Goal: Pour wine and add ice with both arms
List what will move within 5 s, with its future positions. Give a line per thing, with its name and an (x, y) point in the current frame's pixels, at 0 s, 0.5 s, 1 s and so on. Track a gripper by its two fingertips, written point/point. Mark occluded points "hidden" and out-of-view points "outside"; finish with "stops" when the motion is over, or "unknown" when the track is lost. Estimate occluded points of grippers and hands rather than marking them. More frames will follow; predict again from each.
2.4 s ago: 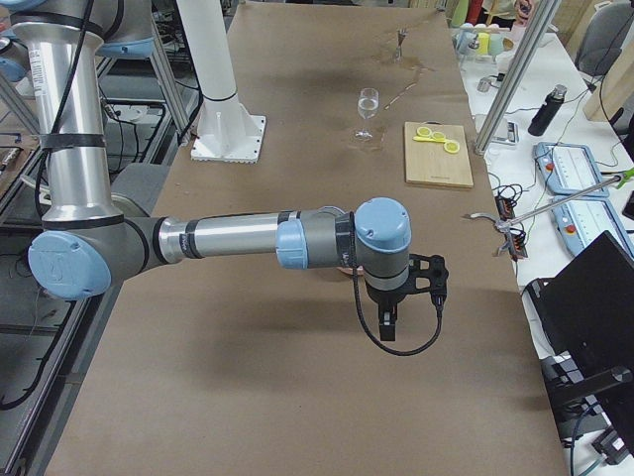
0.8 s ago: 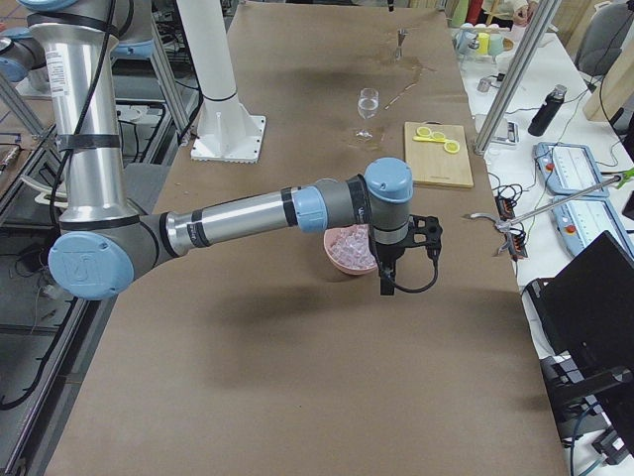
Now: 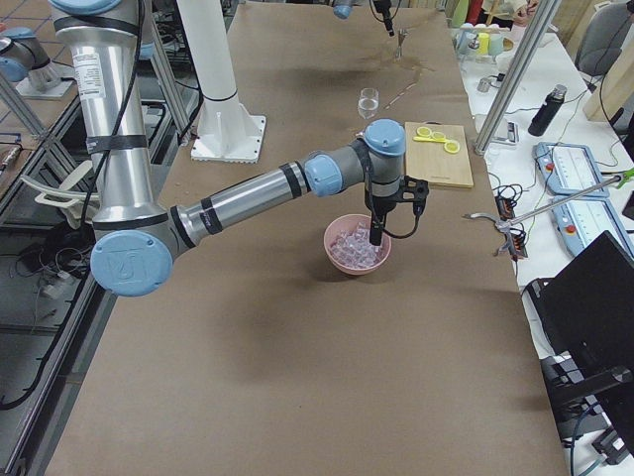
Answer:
robot's left gripper: (389, 28)/(390, 37) (392, 31)/(394, 41) (395, 33)/(397, 43) (394, 36)/(395, 46) (394, 42)/(395, 52) (394, 44)/(395, 53) (395, 42)/(396, 51) stops
robot's right gripper: (381, 217)/(376, 244) (376, 221)/(366, 244) (378, 228)/(368, 250) (383, 224)/(372, 245) (378, 231)/(367, 252) (374, 234)/(363, 255) (371, 236)/(360, 258) (366, 236)/(354, 257) (365, 234)/(353, 255) (363, 233)/(352, 252) (359, 237)/(349, 256)

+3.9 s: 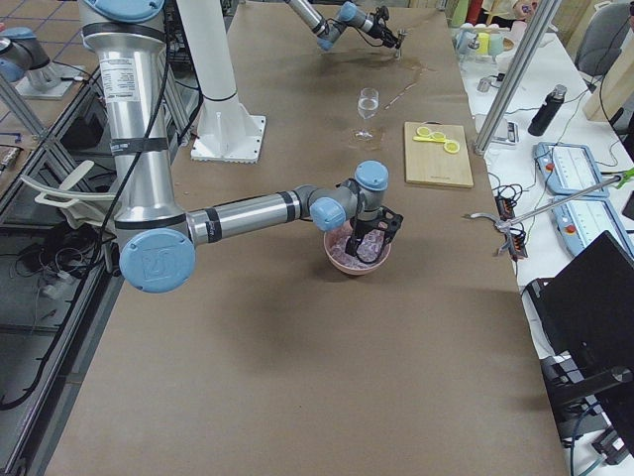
steel jigger: (400, 44) (400, 44) (400, 44) (400, 44) (401, 43) (401, 42) (402, 41) (409, 31) (417, 20) hidden hidden
clear ice cube: (347, 255) (347, 255) (347, 255) (347, 255) (346, 254) (346, 253) (347, 250) (351, 246) (355, 241) (361, 233) (367, 222)
robot's left gripper: (396, 43)/(397, 49) (397, 43)/(398, 49) (398, 44)/(399, 50) (399, 43)/(400, 48) (401, 44)/(402, 48) (403, 44)/(404, 47) (403, 44)/(404, 46) (404, 42)/(405, 44) (415, 27)/(416, 29) (431, 6)/(432, 8) outside
robot's right gripper: (365, 234)/(353, 255) (364, 234)/(353, 253) (360, 236)/(350, 255) (358, 239)/(348, 257) (356, 241)/(348, 257) (355, 242)/(347, 255) (354, 242)/(348, 252) (356, 234)/(350, 245) (360, 232)/(354, 242) (364, 223)/(359, 235) (369, 212)/(365, 224)

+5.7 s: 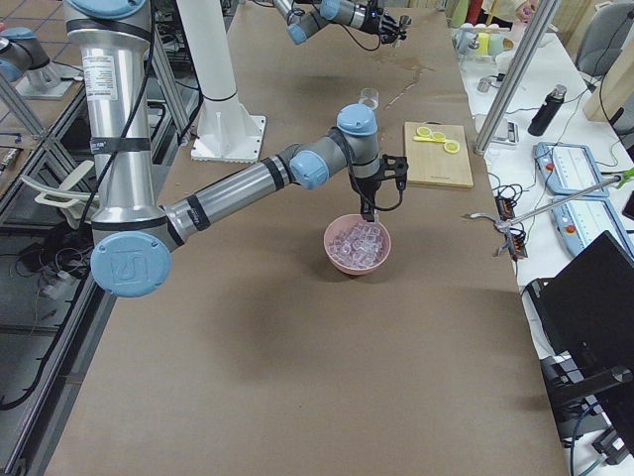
steel jigger: (401, 30) (381, 53) (372, 63) (371, 65) (371, 67) stops
robot's left gripper: (404, 34)/(404, 39) (381, 63)/(381, 68) (374, 70)/(373, 74) (373, 70)/(373, 75) (373, 70)/(372, 75) (372, 71)/(371, 77) (372, 72)/(371, 78) (372, 70)/(371, 76) stops

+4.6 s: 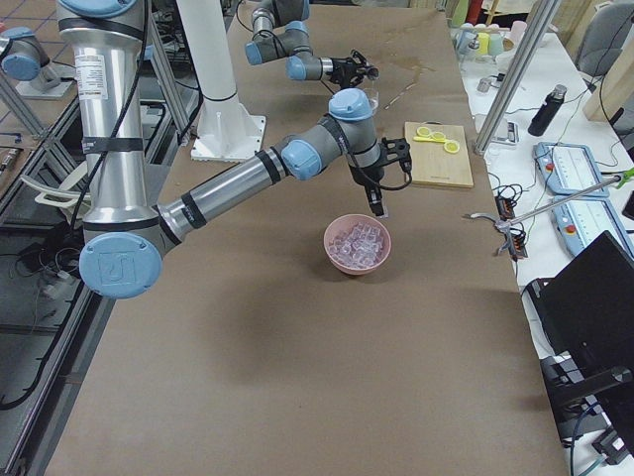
steel jigger: (371, 73) (372, 71) (372, 69) (372, 60) (378, 44) (397, 30) (403, 29) (404, 34) (405, 38) hidden hidden
clear ice cube: (383, 212) (383, 213) (383, 213) (383, 213) (381, 199) (374, 163) (374, 142) (377, 127) (379, 112) (385, 97) (390, 87)
robot's left gripper: (372, 69)/(371, 74) (371, 67)/(370, 72) (371, 65)/(370, 70) (371, 59)/(370, 65) (376, 48)/(375, 54) (396, 34)/(395, 39) (405, 30)/(405, 34) (407, 41)/(406, 44) (404, 44)/(404, 47) (398, 44)/(398, 47) (394, 40)/(393, 43)
robot's right gripper: (378, 203)/(380, 215) (378, 203)/(380, 215) (377, 204)/(380, 216) (378, 204)/(380, 216) (378, 197)/(380, 209) (373, 153)/(374, 164) (366, 135)/(367, 144) (368, 120)/(369, 129) (376, 105)/(378, 114) (380, 91)/(381, 99) (389, 78)/(391, 86)

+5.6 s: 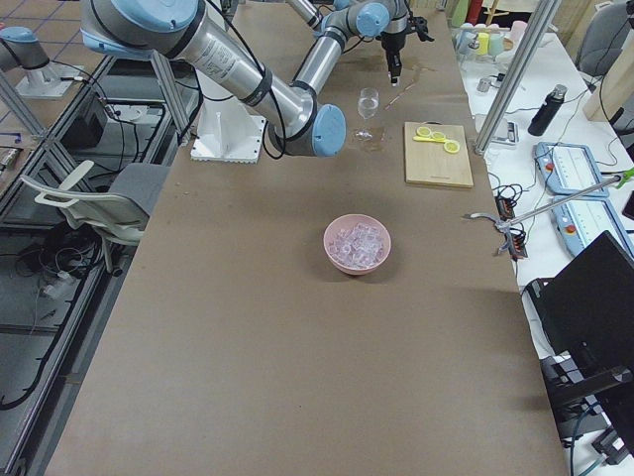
clear ice cube: (395, 81) (383, 84) (374, 87) (371, 91) (369, 92) (369, 93) (369, 94) (368, 99) (368, 107) hidden hidden
robot's left gripper: (393, 39)/(392, 42) (392, 42)/(391, 45) (390, 46)/(389, 49) (388, 49)/(387, 52) (387, 49)/(386, 52) (385, 48)/(383, 52) (385, 47)/(383, 53) (388, 42)/(385, 48) (394, 21)/(392, 28) outside/(393, 3) outside
robot's right gripper: (391, 76)/(394, 84) (380, 77)/(382, 85) (373, 81)/(374, 89) (369, 83)/(370, 91) (367, 84)/(368, 91) (367, 83)/(368, 92) (366, 81)/(368, 92) (370, 77)/(372, 93) (386, 90)/(388, 107) (399, 113)/(402, 131) (402, 149)/(405, 170)

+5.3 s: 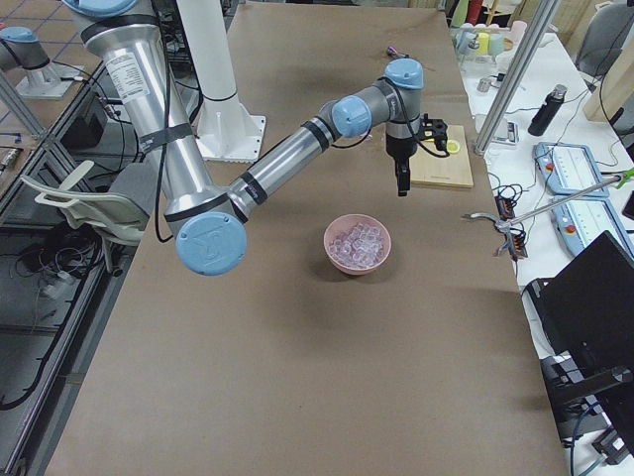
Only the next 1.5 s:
robot's right gripper: (399, 172)/(402, 195) (387, 220)/(392, 246) (373, 259)/(377, 290) (372, 277)/(374, 311)

